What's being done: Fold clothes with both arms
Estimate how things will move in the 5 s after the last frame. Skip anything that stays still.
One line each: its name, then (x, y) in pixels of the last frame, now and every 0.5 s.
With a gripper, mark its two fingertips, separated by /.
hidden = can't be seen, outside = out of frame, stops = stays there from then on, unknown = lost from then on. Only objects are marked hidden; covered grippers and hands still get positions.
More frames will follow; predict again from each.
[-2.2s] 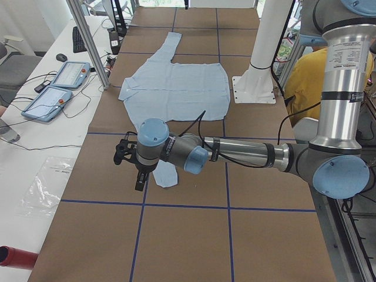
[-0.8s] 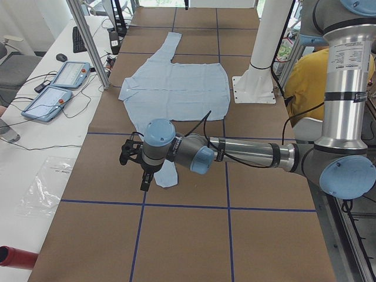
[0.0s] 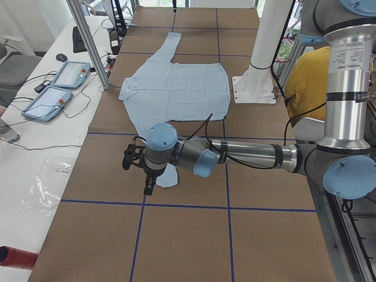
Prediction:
robot's right gripper: (174, 13)/(174, 9) (168, 25)/(168, 21) (167, 32)/(169, 28) (169, 34)/(171, 30) (170, 34)/(172, 31) (171, 34)/(171, 33) (169, 33)/(169, 33) (166, 36)/(166, 36) (164, 52)/(164, 52) (158, 67)/(158, 67) (156, 80)/(157, 80)

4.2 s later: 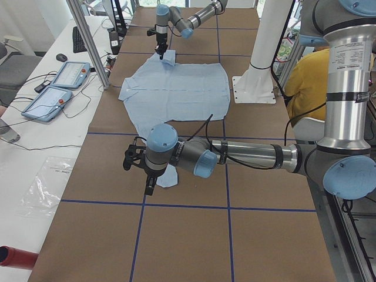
robot's left gripper: (149, 190)/(154, 170) (149, 190)/(154, 170) (149, 190)/(155, 170) (149, 190)/(155, 170) (149, 190)/(155, 169) (150, 189)/(155, 169) (150, 189)/(156, 169) (154, 186)/(159, 167) (159, 176)/(163, 158) (163, 177)/(165, 159) (159, 189)/(162, 172)
robot's right gripper: (162, 59)/(162, 59) (156, 73)/(156, 73) (157, 82)/(157, 82) (155, 85)/(155, 85) (153, 86)/(153, 86) (150, 87)/(150, 87) (147, 88)/(149, 87) (143, 87)/(153, 86) (144, 78)/(154, 76) (149, 63)/(157, 62) (155, 55)/(163, 54)

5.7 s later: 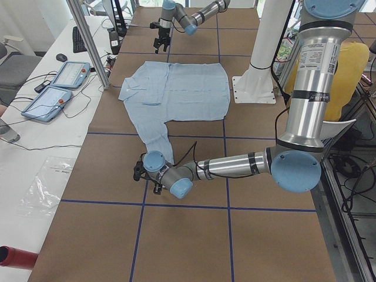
light blue long-sleeved shirt: (172, 101) (172, 101) (172, 101) (172, 101) (172, 101) (172, 100) (173, 97) (173, 95) (174, 94) stops
robot's left gripper: (160, 189)/(163, 175) (162, 188)/(165, 177) (163, 189)/(165, 179) (164, 189)/(165, 181) (166, 187)/(166, 186) (165, 169)/(165, 169) (158, 131)/(158, 131) (161, 94)/(161, 94) (159, 70)/(159, 70) (156, 59)/(156, 59) (160, 59)/(160, 59)
robot's right gripper: (157, 54)/(165, 52) (158, 54)/(165, 52) (158, 55)/(166, 53) (158, 55)/(166, 53) (158, 55)/(166, 53) (158, 54)/(165, 52) (160, 53)/(167, 51) (162, 51)/(168, 48) (163, 48)/(169, 45) stops

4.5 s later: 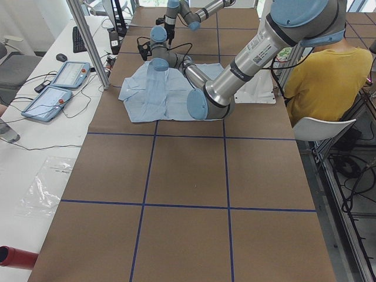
robot's left gripper: (156, 59)/(156, 59) (160, 59)/(160, 59) (168, 60)/(165, 52) (178, 67)/(174, 52) (182, 69)/(178, 55) (183, 74)/(179, 59) (184, 79)/(179, 64) (184, 79)/(180, 65) (185, 81)/(180, 66) (189, 87)/(184, 73) (203, 102)/(198, 91)
robot's right gripper: (164, 48)/(170, 45) (165, 48)/(171, 45) (166, 48)/(172, 45) (177, 57)/(182, 54) (202, 64)/(206, 60) (214, 65)/(218, 60) (216, 67)/(221, 61) (217, 67)/(220, 63) (218, 65)/(218, 65) stops

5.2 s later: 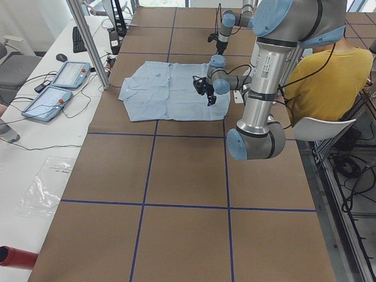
light blue long-sleeved shirt: (175, 92) (175, 92) (175, 92) (175, 92) (175, 92) (175, 92) (174, 92) (172, 91) (170, 89) (166, 89) (162, 90)
robot's left gripper: (207, 105)/(202, 95) (217, 117)/(212, 108) (220, 120)/(215, 112) (221, 119)/(217, 113) (223, 120)/(220, 115) (224, 119)/(222, 116) (225, 114)/(225, 114) (227, 100)/(227, 99) (217, 85)/(217, 85) (196, 82)/(196, 82) (175, 88)/(175, 87)
robot's right gripper: (217, 63)/(217, 63) (217, 63)/(217, 63) (217, 63)/(217, 63) (217, 63)/(217, 63) (217, 63)/(217, 63) (217, 63)/(217, 62) (216, 62)/(216, 62) (215, 56)/(215, 55) (208, 46)/(208, 46) (197, 44)/(197, 44) (184, 45)/(184, 45)

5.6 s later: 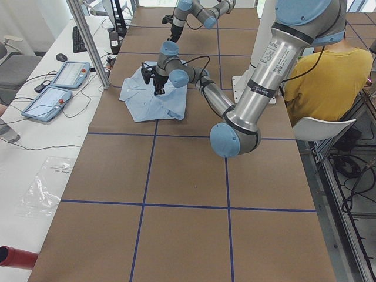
robot's left gripper: (154, 96)/(154, 96) (148, 102)/(148, 102) (142, 110)/(142, 110) (139, 111)/(139, 111) (137, 114)/(137, 114) (137, 115)/(137, 115) (137, 115)/(137, 115) (137, 115)/(137, 115) (132, 117)/(132, 114) (131, 118)/(131, 115) (136, 117)/(135, 114)
robot's right gripper: (169, 49)/(169, 49) (162, 52)/(162, 52) (155, 58)/(155, 58) (150, 58)/(150, 58) (149, 59)/(149, 59) (148, 60)/(148, 60) (149, 62)/(149, 62) (149, 63)/(151, 62) (144, 59)/(151, 55) (157, 53)/(164, 50) (171, 60)/(179, 58)

